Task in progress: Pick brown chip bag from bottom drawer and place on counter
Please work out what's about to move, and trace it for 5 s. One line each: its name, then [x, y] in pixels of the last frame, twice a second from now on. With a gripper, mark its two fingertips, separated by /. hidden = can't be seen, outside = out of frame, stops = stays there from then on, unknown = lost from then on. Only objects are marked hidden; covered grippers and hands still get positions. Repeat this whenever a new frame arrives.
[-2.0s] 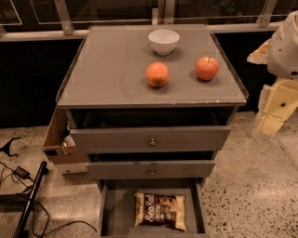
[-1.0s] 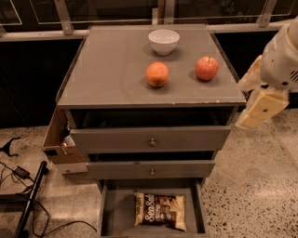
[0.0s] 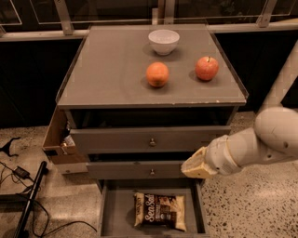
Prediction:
robot gripper: [182, 166]/[182, 171] [181, 171]/[181, 175] [181, 184]/[181, 188] [180, 195]/[180, 200] [178, 202]/[178, 206] [179, 204]/[179, 208] [180, 206]/[180, 211] [178, 207]/[178, 211] [174, 206]/[174, 210] [170, 204]/[169, 212] [167, 199]/[166, 217]

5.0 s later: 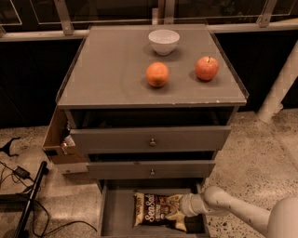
robot gripper: [167, 199]/[166, 217] [169, 188]/[167, 228] [173, 187]/[169, 230] [174, 188]/[170, 230] [173, 188]/[168, 228] [172, 189]/[166, 227] [169, 191]/[163, 228] [166, 194]/[161, 226] [164, 198]/[160, 220] [162, 202]/[159, 218] [162, 202]/[159, 218]

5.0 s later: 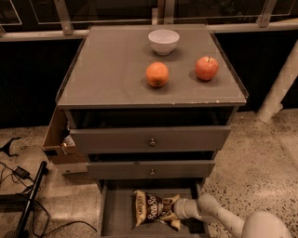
brown chip bag: [157, 209] [160, 207] [163, 205] [164, 202] [165, 199] [163, 198] [162, 192] [159, 186] [151, 167] [137, 143] [112, 112]
robot gripper: [162, 202]/[159, 218] [165, 200]/[163, 215] [169, 197]/[167, 212] [172, 195]/[170, 210] [172, 192]/[170, 208] [171, 191]/[168, 209] [171, 183]/[169, 202] [169, 176]/[166, 196] [162, 156]/[158, 177] [150, 132]/[145, 154] [128, 100]/[121, 123]

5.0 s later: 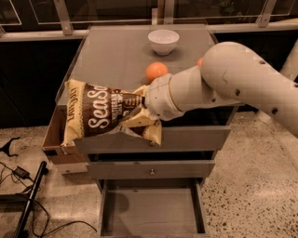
brown chip bag: [112, 112] [104, 93] [96, 74] [88, 58] [81, 48] [86, 58] [95, 66] [96, 65] [97, 65] stops
robot gripper: [128, 100]/[121, 123] [120, 80]/[113, 104] [112, 61]/[106, 85] [104, 45]/[98, 69] [94, 37]/[89, 57] [99, 47]/[94, 66] [105, 57]/[101, 75] [107, 58]/[103, 76] [108, 59]/[104, 76] [109, 56]/[105, 81] [112, 50]/[109, 91]

